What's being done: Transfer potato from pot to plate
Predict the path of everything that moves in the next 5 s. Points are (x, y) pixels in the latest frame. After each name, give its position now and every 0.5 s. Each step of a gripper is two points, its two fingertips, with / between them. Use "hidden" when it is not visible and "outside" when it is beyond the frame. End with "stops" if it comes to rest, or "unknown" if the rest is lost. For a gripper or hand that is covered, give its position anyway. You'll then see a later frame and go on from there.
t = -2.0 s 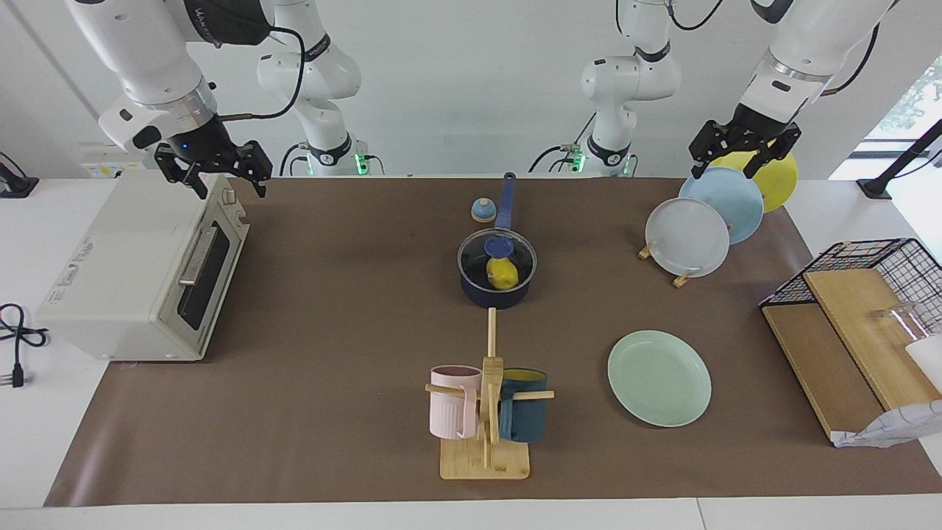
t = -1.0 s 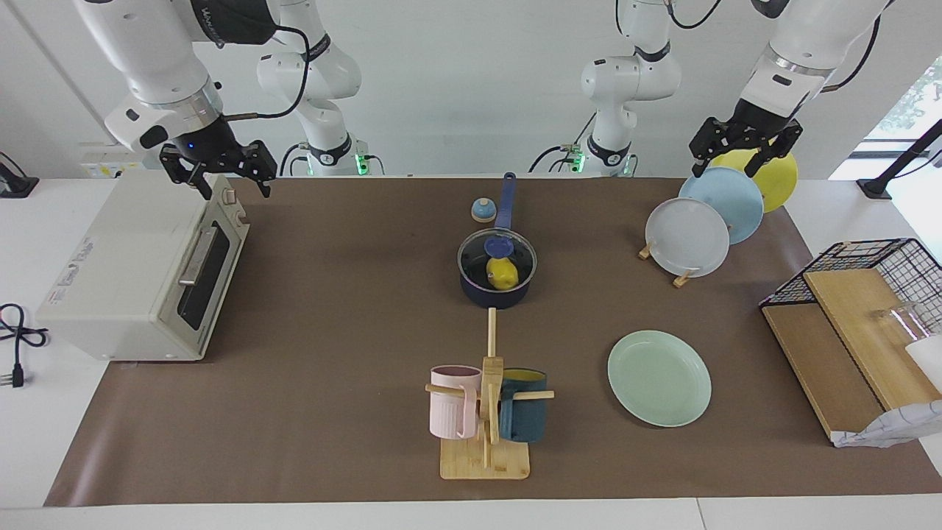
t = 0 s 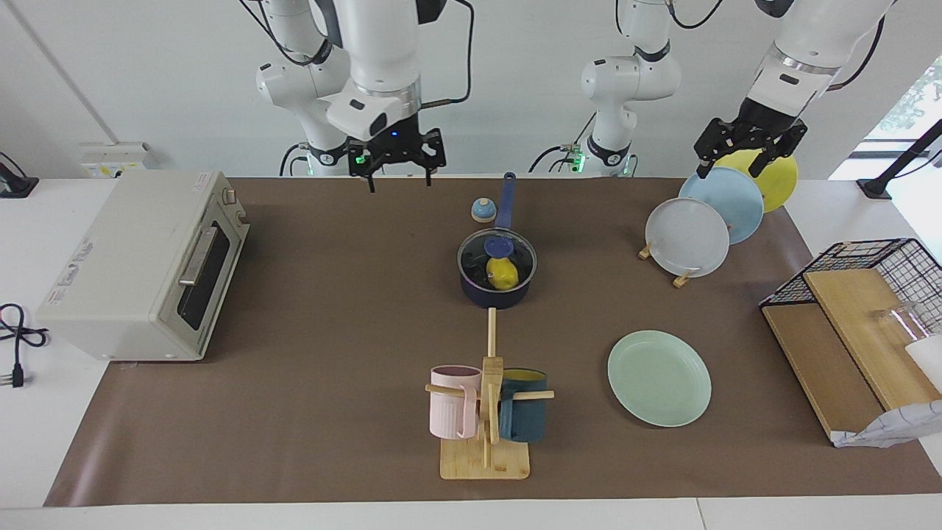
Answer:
glass lid with blue knob: (497, 259) (497, 259) (497, 259) (497, 259) (497, 259) (496, 258) (461, 261) (380, 298) (326, 323) (315, 326) (315, 327)
robot's left gripper: (705, 175)/(753, 173) (705, 175)/(754, 173) (706, 177)/(755, 175) (703, 178)/(752, 176) (702, 178)/(750, 176) (705, 179)/(754, 176) (698, 182)/(746, 180) (588, 207)/(631, 200) (511, 252)/(548, 240) (491, 271)/(527, 259) (486, 267)/(520, 255)
robot's right gripper: (375, 189)/(426, 183) (468, 211)/(515, 208) (479, 234)/(521, 230) (476, 249)/(515, 246) (478, 253)/(514, 250) (483, 252)/(510, 250) (448, 250)/(479, 248) (360, 288)/(393, 284) (299, 321)/(331, 316) stops

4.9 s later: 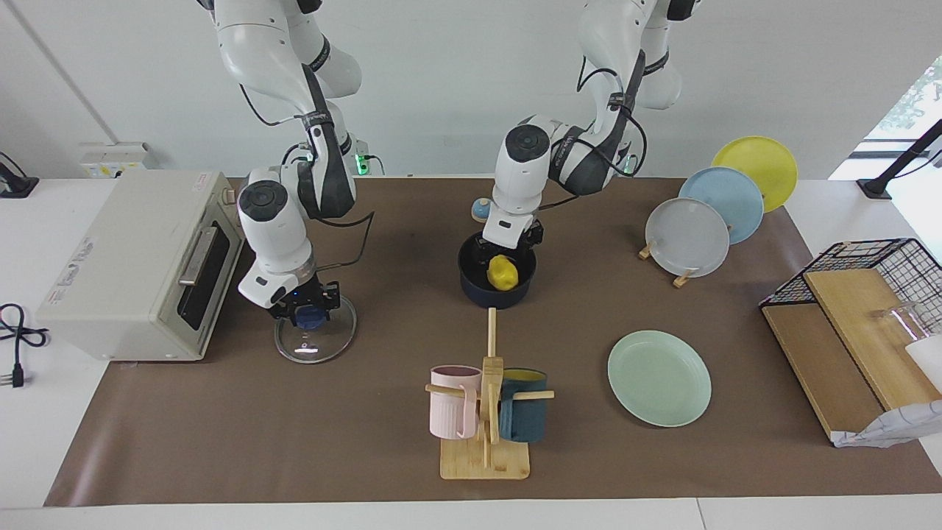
yellow potato: (502, 272) (503, 274) (504, 274) (505, 275) (506, 262) (598, 270) (663, 335) (665, 373) stops
robot's left gripper: (486, 267)/(521, 255) (484, 274)/(517, 260) (485, 277)/(516, 264) (490, 277)/(511, 268) (493, 264)/(515, 255) (578, 263)/(604, 255) (661, 325)/(689, 321) (653, 370)/(681, 369) (649, 369)/(678, 369) (680, 339)/(727, 337) (718, 218)/(770, 213)
robot's right gripper: (297, 323)/(326, 318) (296, 322)/(329, 317) (289, 322)/(332, 315) (281, 313)/(326, 305) (276, 289)/(324, 282) (275, 240)/(326, 232) (294, 235)/(345, 227) (306, 248)/(356, 240) (284, 289)/(331, 279) (284, 304)/(328, 294) (286, 321)/(328, 312)

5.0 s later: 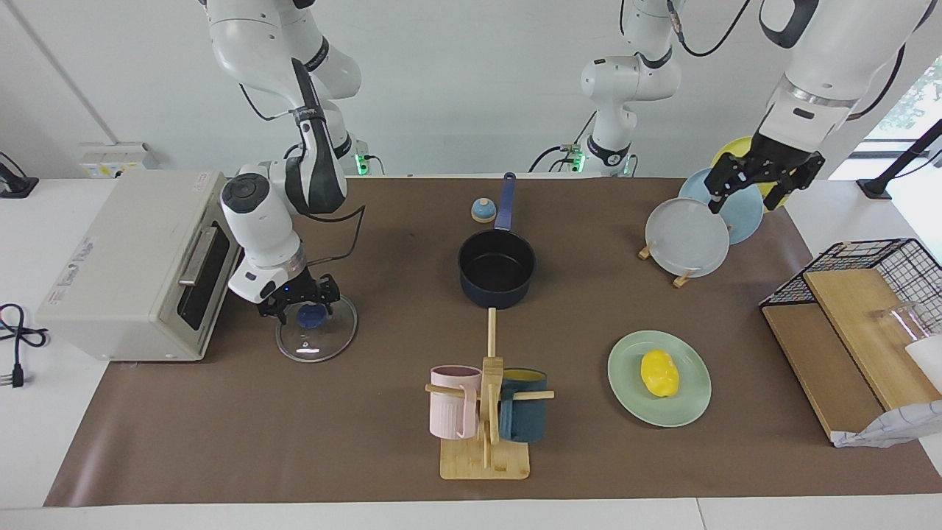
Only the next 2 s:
robot's left gripper: (717, 209)/(768, 205) (702, 180)/(752, 176) (701, 186)/(751, 182) (696, 189)/(745, 186) (696, 190)/(745, 187)
robot's right gripper: (286, 321)/(329, 312) (265, 301)/(311, 293) (230, 233)/(282, 227) (209, 207)/(262, 205) (200, 202)/(253, 201)

